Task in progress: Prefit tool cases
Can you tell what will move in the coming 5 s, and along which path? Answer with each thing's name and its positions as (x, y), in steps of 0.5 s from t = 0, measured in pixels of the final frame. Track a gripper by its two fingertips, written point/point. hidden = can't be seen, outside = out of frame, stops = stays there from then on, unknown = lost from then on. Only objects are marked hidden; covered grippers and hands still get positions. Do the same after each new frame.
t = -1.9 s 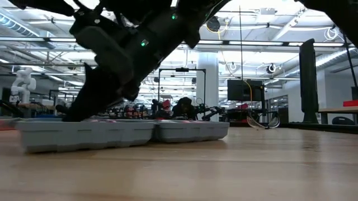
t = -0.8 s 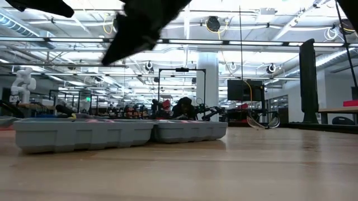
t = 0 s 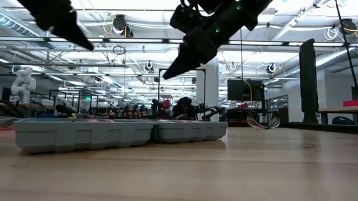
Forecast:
robot's left gripper: (95, 48)/(95, 48) (49, 68)/(46, 71) (17, 92)/(22, 95) (7, 111)/(14, 114) (20, 116)/(21, 117) (37, 117)/(37, 117) (45, 130)/(45, 131) (105, 118)/(105, 118) (107, 110)/(106, 115) (110, 111)/(102, 116) (106, 117)/(96, 119)
robot's right gripper: (164, 77)/(164, 77) (181, 93)/(181, 92) (175, 87)/(175, 88) (168, 79)/(169, 82) (166, 76)/(166, 79) (166, 76)/(166, 79) (167, 76)/(166, 79) (167, 77)/(167, 80) (168, 87)/(168, 89) (175, 96)/(173, 99) (178, 97)/(175, 100)

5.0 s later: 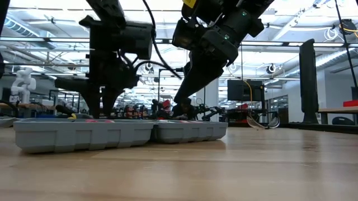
red tape measure with black strap: hidden hidden hidden (122, 103) (123, 61) (101, 75) (101, 108) (94, 105) (72, 104) (85, 111) (93, 116)
robot's left gripper: (106, 117)/(96, 119) (104, 129)/(95, 132) (100, 136)/(99, 136) (133, 85)/(133, 85) (136, 38)/(136, 38) (123, 38)/(123, 38) (99, 92)/(99, 92) (99, 83)/(99, 83) (78, 80)/(78, 80) (102, 75)/(101, 75) (93, 74)/(91, 74)

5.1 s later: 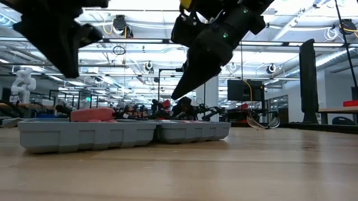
grey plastic tool case: (124, 135) (124, 135) (120, 134) (118, 134) (116, 135) (117, 135) (129, 135) (137, 135) (142, 135) (145, 135) (148, 134)
red tape measure with black strap: (93, 116) (93, 116) (89, 115) (94, 115) (100, 115) (105, 115) (105, 115) (99, 116) (86, 117) stops
robot's left gripper: (79, 77)/(77, 77) (62, 107)/(61, 107) (68, 121)/(67, 121) (78, 112)/(78, 113) (56, 104)/(55, 105) (28, 111)/(27, 112) (34, 125)/(33, 126) (43, 124)/(42, 125) (49, 121)/(49, 122) (50, 121)/(49, 122) (57, 120)/(56, 121)
robot's right gripper: (174, 94)/(173, 97) (140, 78)/(140, 78) (110, 113)/(110, 113) (100, 110)/(100, 110) (139, 96)/(139, 96) (124, 104)/(124, 104) (132, 109)/(132, 109) (121, 104)/(121, 104) (118, 112)/(118, 112) (115, 103)/(115, 103) (101, 113)/(101, 113)

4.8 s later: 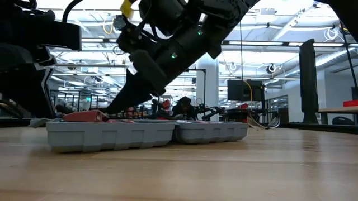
red tape measure with black strap: (85, 118) (82, 114) (85, 116) (86, 117) (87, 117) (89, 118) (89, 118) (90, 118) (91, 118) (91, 120) (92, 122)
robot's left gripper: (54, 120)/(53, 121) (59, 119)/(58, 120) (75, 79)/(74, 79) (90, 95)/(90, 95) (92, 94)/(92, 95) (97, 93)/(97, 93) (94, 93)/(94, 94) (95, 92)/(95, 93) (98, 91)/(98, 91) (97, 104)/(97, 104) (86, 121)/(86, 121)
robot's right gripper: (107, 108)/(107, 108) (101, 115)/(101, 115) (111, 109)/(111, 109) (98, 99)/(98, 99) (99, 111)/(99, 111) (100, 109)/(100, 109) (87, 108)/(87, 108) (81, 111)/(81, 111) (83, 113)/(83, 113) (124, 113)/(124, 113) (126, 115)/(126, 115)

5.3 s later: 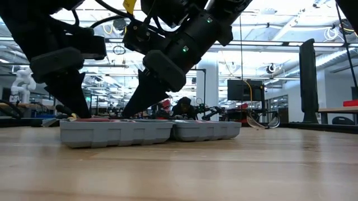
grey plastic tool case: (150, 133) (155, 133) (155, 133) (155, 133) (155, 133) (159, 133) (157, 132) (151, 132) (144, 127) (155, 108) (147, 99)
red tape measure with black strap: (92, 122) (95, 122) (95, 122) (95, 122) (95, 122) (103, 122) (105, 122) (102, 122) (100, 122) (118, 123) hidden
red plastic tool: hidden hidden hidden hidden hidden hidden hidden (187, 121) (185, 117) (179, 114) (149, 114)
robot's left gripper: (83, 128)/(83, 128) (101, 96)/(101, 96) (37, 96)/(37, 96) (42, 122)/(42, 122) (50, 135)/(50, 135) (79, 130)/(79, 130) (83, 129)/(83, 129) (85, 128)/(85, 128) (85, 128)/(85, 128) (95, 124)/(95, 124) (110, 117)/(110, 117)
robot's right gripper: (124, 113)/(124, 113) (129, 95)/(129, 95) (223, 113)/(223, 113) (236, 123)/(236, 123) (226, 136)/(226, 136) (223, 137)/(223, 137) (221, 132)/(221, 132) (220, 129)/(220, 129) (219, 126)/(219, 126) (202, 87)/(202, 87) (194, 76)/(194, 76)

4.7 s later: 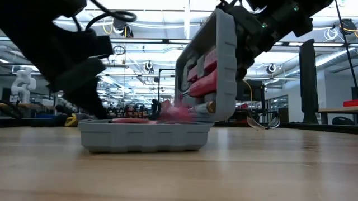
grey plastic tool case: (165, 98) (135, 100) (105, 103) (82, 117) (79, 118) (80, 120) (89, 119) (99, 119) (107, 118) (113, 118) (118, 118)
red plastic tool: (176, 114) (131, 115) (87, 116) (76, 116) (73, 117) (73, 118) (80, 118) (87, 117) (93, 117) (98, 117) (102, 117)
robot's left gripper: (105, 119)/(105, 119) (114, 115)/(114, 115) (116, 100)/(116, 100) (115, 41)/(115, 41) (117, 36)/(117, 36) (117, 33)/(117, 33) (117, 28)/(117, 28) (118, 24)/(118, 24) (124, 5)/(124, 5) outside outside
robot's right gripper: (198, 80)/(198, 80) (182, 70)/(182, 70) (147, 90)/(147, 90) (135, 77)/(135, 77) (98, 65)/(98, 65) (102, 126)/(102, 126) (96, 59)/(96, 59) (61, 69)/(61, 69) (115, 133)/(115, 133) (141, 139)/(141, 139) (155, 27)/(155, 27)

